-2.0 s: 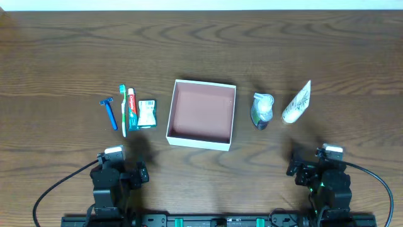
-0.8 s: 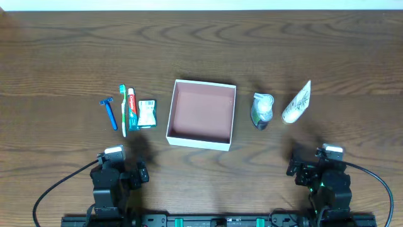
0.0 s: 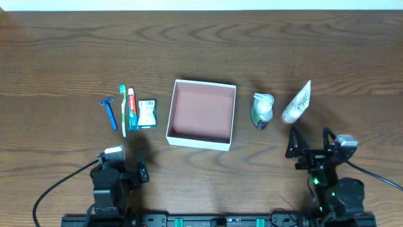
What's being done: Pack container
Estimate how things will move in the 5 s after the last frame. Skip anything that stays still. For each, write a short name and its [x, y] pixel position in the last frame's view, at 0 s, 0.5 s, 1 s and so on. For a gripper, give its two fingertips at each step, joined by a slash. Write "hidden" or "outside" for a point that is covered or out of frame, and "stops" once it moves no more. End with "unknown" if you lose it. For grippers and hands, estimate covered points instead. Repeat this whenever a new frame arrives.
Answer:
white lotion tube: [297, 105] [297, 105] [297, 105] [297, 105] [297, 105] [303, 96] [274, 64] [219, 86] [225, 91] stops
right gripper: [293, 127]/[326, 129] [298, 88]/[310, 105] [298, 72]/[307, 91] [298, 79]/[314, 92] [301, 90]/[309, 95] [309, 84]/[314, 91] [288, 61]/[292, 72] [220, 75]/[228, 79] [222, 78]/[230, 80] [229, 79]/[239, 82] [243, 85]/[258, 91]

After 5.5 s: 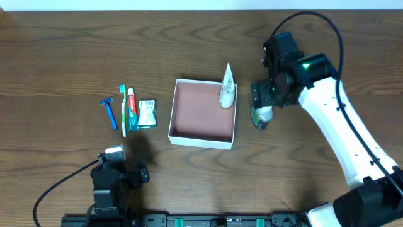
clear pump bottle with green label: [262, 111] [262, 111] [259, 107] [256, 101] [239, 109] [225, 118] stops
left gripper: [106, 155]/[140, 155] [106, 155]/[140, 155] [106, 155]/[140, 155] [106, 155]/[140, 155] [106, 155]/[140, 155] [106, 155]/[140, 155] [106, 155]/[140, 155] [106, 155]/[140, 155] [107, 154]/[140, 155] [110, 146]/[144, 147] [103, 127]/[138, 122]
right gripper: [256, 91]/[276, 99] [255, 100]/[273, 106] [256, 96]/[270, 105] [258, 88]/[266, 101] [243, 92]/[249, 109] [222, 105]/[235, 115] [216, 113]/[233, 118] [233, 105]/[250, 112] [297, 78]/[299, 92] [325, 65]/[319, 83] [324, 65]/[318, 83]

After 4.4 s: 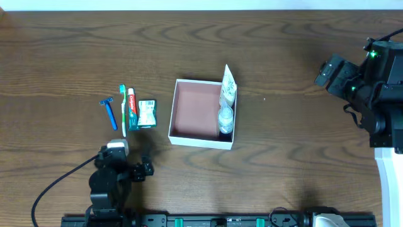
blue razor: [110, 112] [110, 112] [110, 112] [110, 112] [109, 113] [105, 116] [103, 116] [103, 117] [115, 103] [176, 99] [186, 112]
left gripper: [111, 149]/[145, 150] [105, 131]/[140, 126] [94, 106]/[120, 98] [93, 115]/[110, 104] [96, 116]/[110, 107] [99, 113]/[105, 110] [98, 113]/[103, 110] [98, 113]/[103, 110] [111, 100]/[116, 98] [173, 95]/[178, 96] [184, 108]/[189, 108]

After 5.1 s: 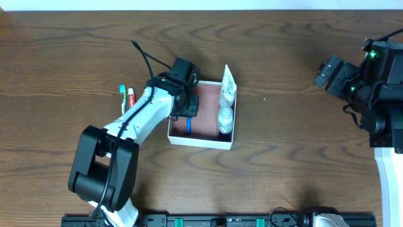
left gripper: [186, 111]/[191, 112] [167, 105]/[178, 106] [134, 101]/[149, 101] [112, 107]/[126, 104] [112, 106]/[123, 102] [114, 105]/[124, 102] [118, 105]/[129, 103] [119, 105]/[130, 103] [117, 104]/[128, 102] [117, 107]/[127, 105] [118, 108]/[124, 107]

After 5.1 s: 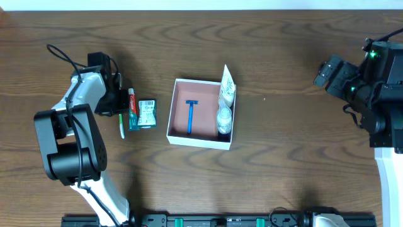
green and white toothbrush: [120, 112] [129, 106] [167, 104] [185, 113] [184, 117] stops
red and teal toothpaste tube: [132, 110] [132, 110] [132, 110] [132, 110] [132, 110] [132, 110] [132, 110] [132, 110] [135, 108] [141, 104] [182, 110]
left gripper: [118, 108]/[123, 107] [127, 101]/[132, 102] [165, 99]/[171, 100] [183, 107]/[190, 108] [181, 109]/[191, 111] [168, 102]/[180, 104] [125, 94]/[137, 94] [126, 101]/[140, 100] [131, 98]/[139, 98] [137, 93]/[145, 94] [180, 99]/[188, 101]

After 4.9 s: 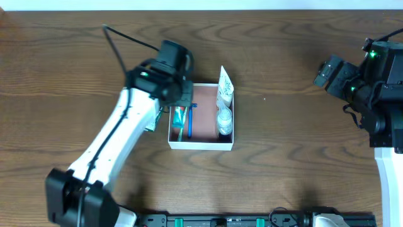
red and teal toothpaste tube: [180, 108] [191, 118] [202, 120] [202, 120] [202, 120] [202, 120] [202, 120] [202, 120] [202, 120] [202, 120] [208, 120]
green and white soap packet: [150, 116] hidden hidden [150, 116] [150, 116] [150, 117] [146, 114] [152, 104] [184, 107] [189, 115] [198, 115]
left gripper: [178, 97]/[185, 99] [190, 108]/[198, 110] [188, 109]/[204, 113] [139, 91]/[159, 95] [139, 101]/[159, 104] [139, 110]/[159, 114] [138, 108]/[156, 110] [143, 99]/[161, 101] [175, 101]/[193, 104] [181, 110]/[198, 113] [177, 103]/[203, 108]

